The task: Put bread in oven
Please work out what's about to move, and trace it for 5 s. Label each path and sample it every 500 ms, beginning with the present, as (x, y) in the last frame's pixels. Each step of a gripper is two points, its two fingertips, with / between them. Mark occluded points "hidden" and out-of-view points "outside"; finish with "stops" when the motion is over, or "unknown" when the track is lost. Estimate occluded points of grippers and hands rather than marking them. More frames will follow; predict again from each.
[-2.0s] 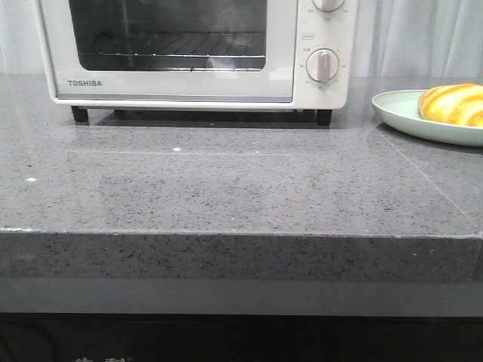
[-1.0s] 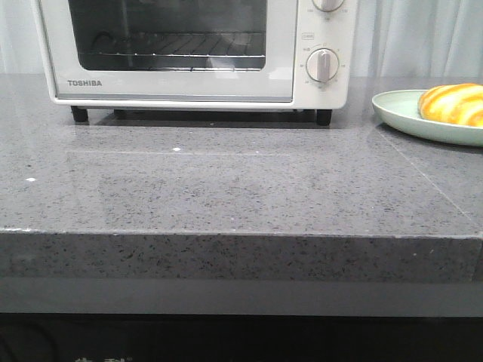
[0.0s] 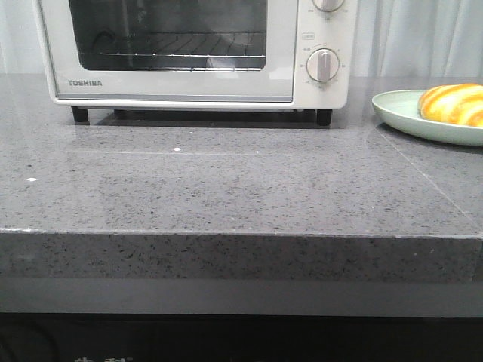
white oven door with glass window: (171, 47) (171, 47) (171, 47) (171, 47) (171, 47) (171, 47) (169, 46) (161, 60) (154, 130) stops

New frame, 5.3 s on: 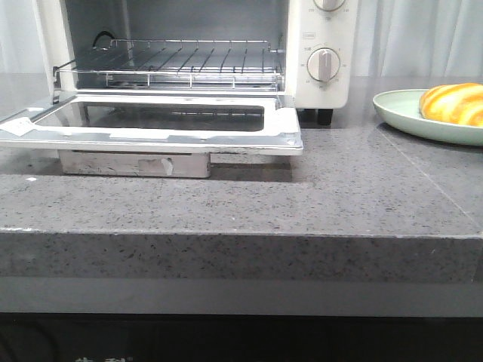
golden croissant: (456, 105) (456, 105) (456, 105) (464, 54) (469, 23) hidden (300, 19) (205, 25) (207, 35) (208, 41) (208, 41)
robot's right gripper: outside (468, 100)/outside (453, 124)/outside (465, 110)/outside outside outside (289, 32)/(332, 35) (184, 35)/(220, 29) (181, 38)/(224, 33) (165, 31)/(220, 29) outside

